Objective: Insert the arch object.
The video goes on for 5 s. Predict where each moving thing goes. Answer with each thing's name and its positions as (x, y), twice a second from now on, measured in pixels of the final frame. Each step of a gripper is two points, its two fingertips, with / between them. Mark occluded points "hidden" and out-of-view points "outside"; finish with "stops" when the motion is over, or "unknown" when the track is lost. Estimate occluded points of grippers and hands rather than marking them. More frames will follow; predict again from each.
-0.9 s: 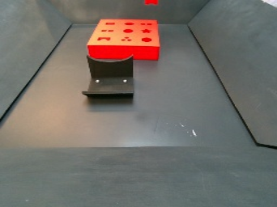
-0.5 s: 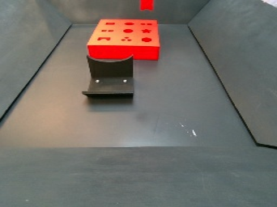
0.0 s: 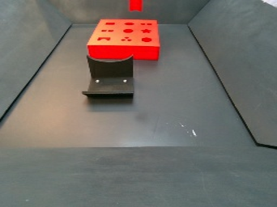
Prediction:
red arch peg: (136, 5) (124, 6) (112, 8) (102, 10) (96, 11) (100, 14) (102, 18) (106, 20) (108, 21) (110, 24) (110, 27)
red block with shaped holes: (125, 39) (125, 39) (125, 39) (125, 39) (125, 39) (125, 39) (125, 39) (129, 40) (130, 39) stops
robot gripper: outside outside outside outside outside outside outside (98, 6)/(114, 6) (99, 8)/(115, 8) (101, 14)/(117, 14) (102, 18)/(118, 18)

